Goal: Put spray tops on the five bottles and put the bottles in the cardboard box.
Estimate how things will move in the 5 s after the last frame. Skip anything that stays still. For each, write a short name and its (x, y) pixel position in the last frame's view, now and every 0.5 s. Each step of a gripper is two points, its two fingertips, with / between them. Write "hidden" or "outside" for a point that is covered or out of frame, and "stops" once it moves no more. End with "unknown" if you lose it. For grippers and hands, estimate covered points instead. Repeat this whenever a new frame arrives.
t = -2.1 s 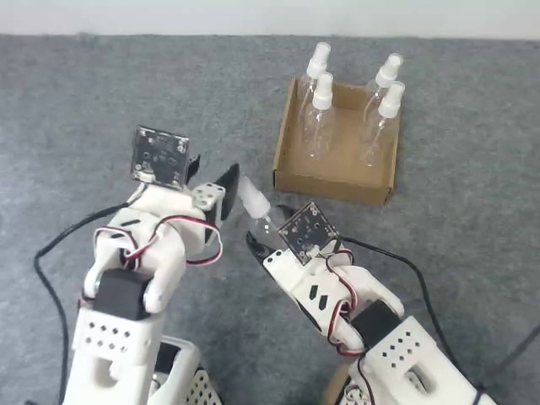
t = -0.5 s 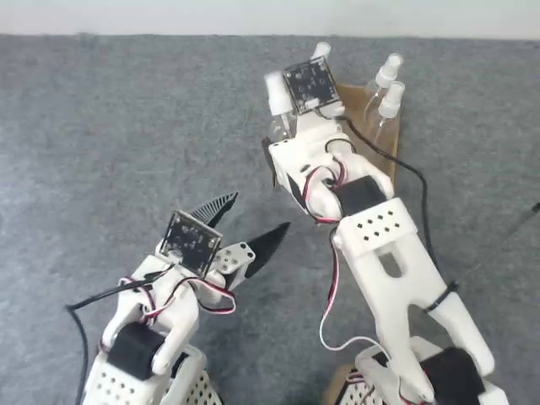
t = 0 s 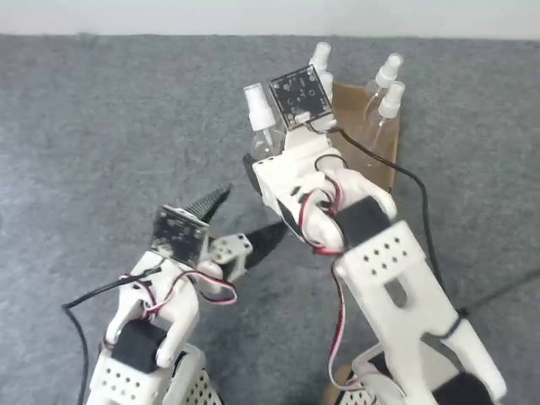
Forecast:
clear spray bottle with white top: (267, 128) (294, 152) (312, 142) (330, 132) (345, 125) (348, 132) (347, 139) (346, 145) (346, 148) stops
left gripper: (230, 185)/(289, 221) (224, 180)/(287, 218) (214, 177)/(256, 202) (203, 174)/(225, 186) (195, 172)/(200, 173) stops
right gripper: (246, 155)/(283, 138) (263, 165)/(309, 149) (283, 151)/(326, 140) (304, 136)/(343, 131) (321, 126)/(358, 124) (325, 131)/(360, 130) (326, 139)/(360, 137) (325, 143)/(360, 141) (326, 144)/(360, 144) stops

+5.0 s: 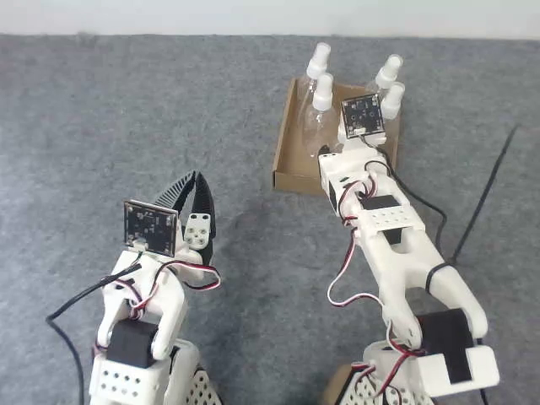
left gripper: (195, 172)/(200, 173) (195, 172)/(200, 173) (195, 172)/(200, 173) (195, 172)/(200, 173) (180, 178)/(185, 178) (161, 184)/(167, 184) (143, 191)/(148, 190) (149, 203)/(154, 202) (161, 216)/(166, 216) (170, 230)/(175, 230) (173, 242)/(178, 242)
right gripper: (326, 145)/(358, 146) (326, 145)/(358, 146) (326, 145)/(380, 142) (327, 138)/(390, 132) (346, 165)/(395, 160) (369, 201)/(400, 197) (392, 237)/(404, 235) (397, 254)/(404, 253) (397, 267)/(402, 266) (397, 274)/(402, 273) (397, 274)/(402, 273)

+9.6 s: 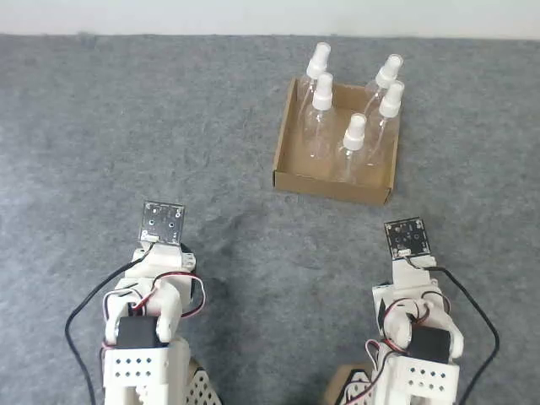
left gripper: (173, 242)/(178, 242) (173, 242)/(178, 242) (173, 242)/(178, 242) (173, 242)/(178, 242) (173, 242)/(178, 242) (173, 242)/(178, 242) (173, 242)/(178, 242) (173, 242)/(178, 242) (188, 248)/(193, 249) (201, 253)/(206, 255) (203, 254)/(208, 256)

